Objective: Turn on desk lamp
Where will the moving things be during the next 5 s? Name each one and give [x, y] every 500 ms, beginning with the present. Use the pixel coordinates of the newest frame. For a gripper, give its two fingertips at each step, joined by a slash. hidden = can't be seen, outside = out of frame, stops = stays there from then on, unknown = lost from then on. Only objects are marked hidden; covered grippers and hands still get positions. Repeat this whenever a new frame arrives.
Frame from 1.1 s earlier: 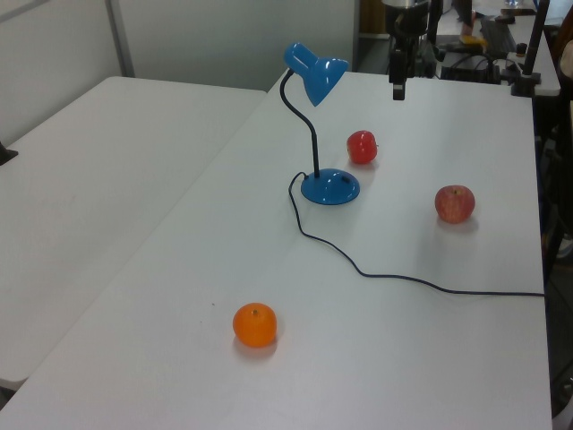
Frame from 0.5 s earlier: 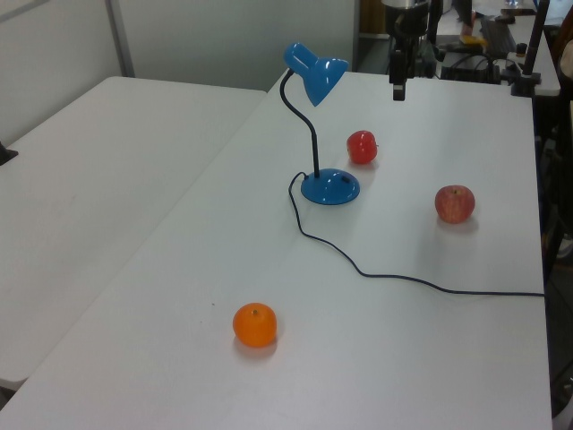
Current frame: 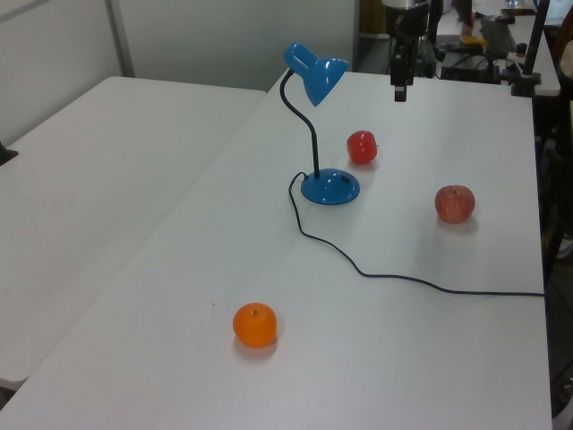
gripper: [407, 84]/[400, 99] [404, 95]/[404, 95] [402, 120]/[402, 120] [390, 158]/[390, 159] [373, 170]/[373, 170] [356, 171]/[356, 171] [350, 169]/[350, 170] [349, 170]/[349, 171] [347, 174]/[347, 174] [342, 174]/[342, 174] [339, 175]/[339, 175]

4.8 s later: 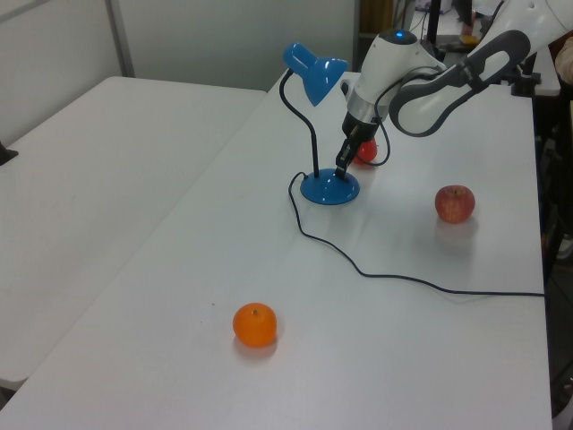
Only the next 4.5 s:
gripper: [339, 175]/[339, 175] [340, 174]/[340, 175] [344, 174]/[344, 174] [345, 176]/[345, 177] [345, 177]/[345, 177] [343, 176]/[342, 176] [341, 175]/[341, 176] [371, 168]/[370, 168] [407, 140]/[406, 140] [406, 88]/[405, 89]

